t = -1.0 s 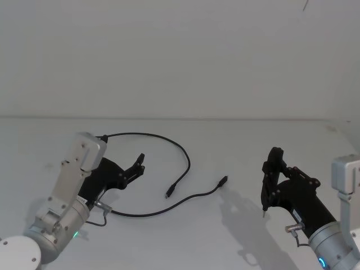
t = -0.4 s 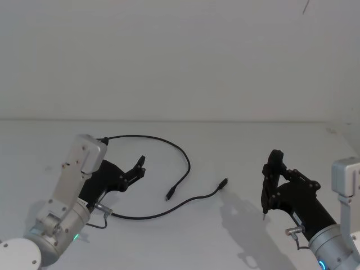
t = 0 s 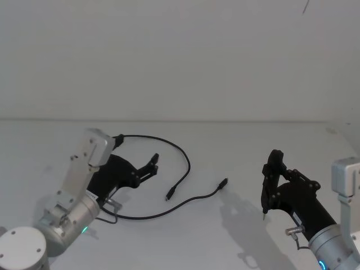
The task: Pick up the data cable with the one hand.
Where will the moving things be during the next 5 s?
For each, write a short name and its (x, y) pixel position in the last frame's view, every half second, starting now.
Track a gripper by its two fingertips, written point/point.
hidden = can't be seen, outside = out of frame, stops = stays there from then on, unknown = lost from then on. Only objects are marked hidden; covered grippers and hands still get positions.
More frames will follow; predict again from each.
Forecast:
black data cable: (148, 177) (148, 177) (148, 177) (148, 177) (148, 177) (148, 177) (148, 176) (147, 173) (145, 175) (143, 178) (141, 181)
black screwdriver: (269, 185) (269, 185) (269, 185) (269, 185) (269, 185) (269, 185) (269, 185) (269, 185) (268, 181) (266, 176) (253, 164)
robot's left gripper: (122, 137)/(155, 156) (153, 144)/(182, 167) (173, 166)/(196, 194) (176, 179)/(196, 208) (175, 184)/(195, 211) (178, 192)/(190, 206) (183, 202)/(185, 205) (182, 196)/(184, 198) (175, 188)/(176, 190) (169, 201)/(171, 203) (168, 207)/(169, 209)
robot's right gripper: (267, 165)/(278, 162) (267, 165)/(278, 162) (267, 165)/(278, 162) (267, 165)/(278, 162) (267, 165)/(278, 162) (267, 165)/(278, 162) (267, 165)/(278, 162) (267, 165)/(278, 162) (267, 165)/(278, 162) (267, 163)/(278, 160) (256, 141)/(267, 140)

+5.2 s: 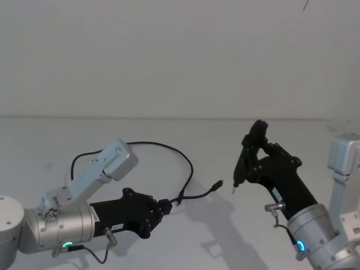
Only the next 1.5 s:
black screwdriver: (245, 158) (237, 156) (229, 153) (230, 154)
robot's right gripper: (247, 139)/(258, 137) (234, 139)/(245, 137) (231, 134)/(242, 132) (232, 134)/(243, 133)

